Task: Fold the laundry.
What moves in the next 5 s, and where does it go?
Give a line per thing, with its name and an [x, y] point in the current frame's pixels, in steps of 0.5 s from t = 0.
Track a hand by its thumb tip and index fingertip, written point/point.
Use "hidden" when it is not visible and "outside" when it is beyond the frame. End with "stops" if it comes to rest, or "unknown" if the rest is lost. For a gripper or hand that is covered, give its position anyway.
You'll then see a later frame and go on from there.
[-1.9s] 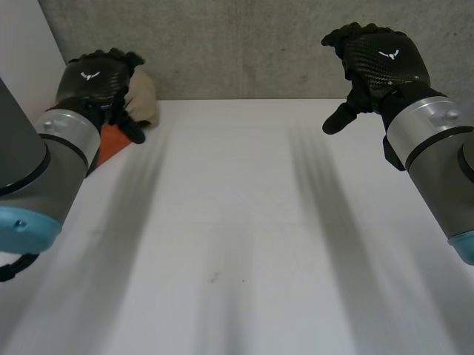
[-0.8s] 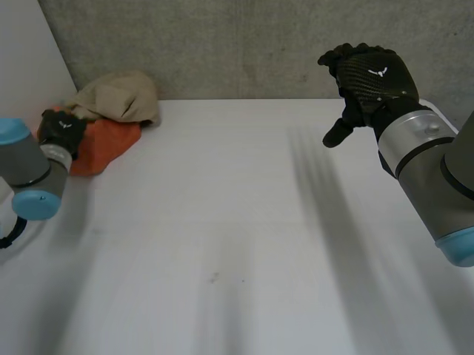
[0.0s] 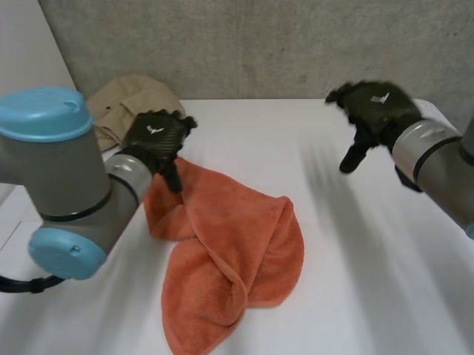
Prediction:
orange towel: [226, 247] [224, 247] [223, 248] [226, 243] [217, 215] [196, 173] [194, 158] [193, 142] [207, 108] [222, 74] [240, 120]
left black-gloved robot hand: [177, 190]/[194, 124] [174, 187]/[193, 132] [171, 184]/[192, 140] [171, 175]/[190, 141] [168, 123]/[182, 90] [150, 53]/[160, 17] [124, 41]/[132, 14] [98, 30]/[104, 11] [114, 47]/[120, 20] [130, 65]/[137, 28] [146, 153]/[157, 111]
right black-gloved robot hand: [344, 169]/[327, 100] [305, 205]/[290, 152] [266, 241]/[253, 205] [284, 229]/[266, 188] [319, 171]/[301, 117] [314, 128]/[306, 75] [295, 134]/[287, 97] [276, 141]/[268, 118] [304, 114]/[293, 86] [332, 88]/[318, 53] [349, 140]/[331, 104]

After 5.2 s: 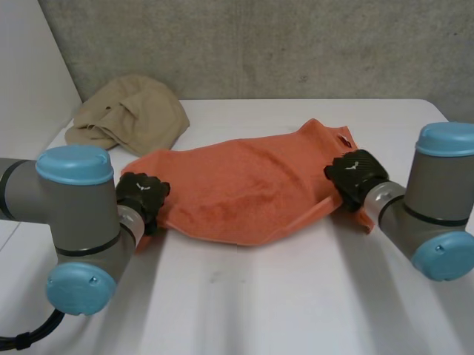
orange towel: [249, 186] [250, 189] [251, 189] [252, 189] [258, 189] [275, 188] [278, 201] stops
left black-gloved robot hand: [153, 231]/[167, 189] [136, 245]/[152, 192] [129, 242]/[141, 190] [132, 241]/[139, 198] [112, 223]/[118, 198] [79, 204]/[89, 180] [105, 186]/[113, 164] [126, 192]/[136, 154] [141, 204]/[154, 144] [144, 216]/[150, 154] [141, 214]/[148, 151]
right black-gloved robot hand: [348, 207]/[328, 174] [380, 226]/[374, 183] [363, 221]/[361, 190] [384, 197]/[381, 181] [407, 201]/[401, 187] outside [437, 176]/[425, 157] [434, 196]/[417, 165] [430, 222]/[407, 175] [450, 218]/[442, 195] [456, 219]/[444, 190]

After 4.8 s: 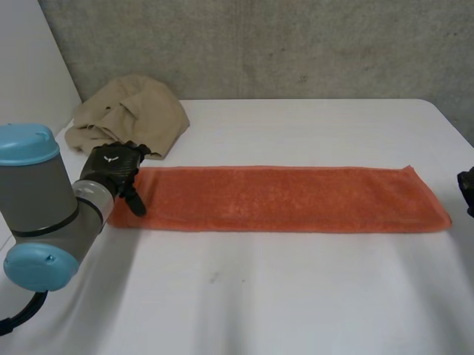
orange towel: [279, 200] [279, 200] [279, 199] [348, 210] [313, 210] [292, 210] [292, 211] [292, 211] [287, 217] [257, 220] [257, 220]
left black-gloved robot hand: [141, 213]/[148, 151] [141, 214]/[147, 150] [142, 215]/[150, 152] [142, 215]/[150, 152] [151, 203]/[160, 136] [182, 203]/[194, 137] [244, 221]/[262, 164] [218, 226]/[230, 167] [190, 217]/[202, 150] [184, 196]/[187, 126] [208, 223]/[216, 155]
right black-gloved robot hand: [471, 213]/[464, 191] [433, 228]/[415, 188] [428, 220]/[424, 204] outside outside [261, 250]/[228, 219] [356, 248]/[335, 207] [359, 238]/[350, 209] [351, 205]/[331, 174] [274, 229]/[236, 169] [293, 229]/[263, 171]

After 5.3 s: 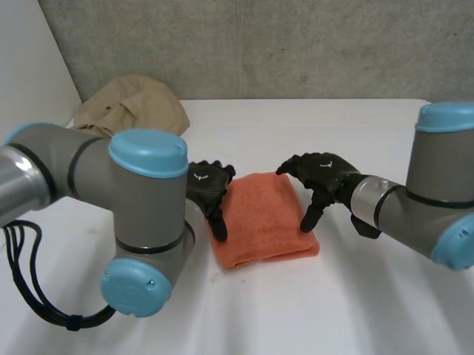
orange towel: [257, 220] [257, 220] [257, 220] [257, 219] [256, 219] [255, 218] [272, 200] [373, 174] [415, 172] [434, 176] [453, 180]
left black-gloved robot hand: [222, 238]/[232, 171] [209, 237]/[215, 164] [203, 241]/[207, 168] [201, 244]/[204, 171] [200, 244]/[204, 172] [200, 245]/[204, 172] [200, 246]/[203, 173] [199, 247]/[203, 174] [197, 238]/[200, 165] [195, 227]/[196, 153] [192, 216]/[192, 140]
right black-gloved robot hand: [304, 229]/[278, 172] [294, 254]/[268, 206] [293, 257]/[269, 213] [296, 251]/[276, 210] [299, 246]/[287, 214] [303, 242]/[298, 217] [325, 193]/[320, 175] [427, 161]/[422, 146] outside outside outside

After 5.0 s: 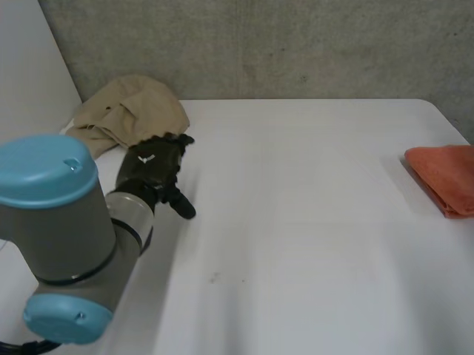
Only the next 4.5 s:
khaki shorts: [129, 117] [129, 117] [129, 117] [129, 117] [129, 117] [130, 113] [138, 133] [145, 148] stops
left black-gloved robot hand: [192, 215]/[192, 140] [151, 182]/[156, 120] [118, 162]/[133, 116] [120, 158]/[134, 120] [129, 155]/[140, 129] [138, 144]/[153, 120] [203, 189]/[230, 152] [223, 201]/[253, 143] [192, 184]/[218, 128] [162, 182]/[186, 147]
right black-gloved robot hand: outside [379, 176]/[363, 110] [317, 266]/[284, 205] [317, 270]/[285, 208] [318, 270]/[285, 208] [318, 267]/[286, 204] [344, 243]/[318, 178] [365, 224]/[345, 158] stops

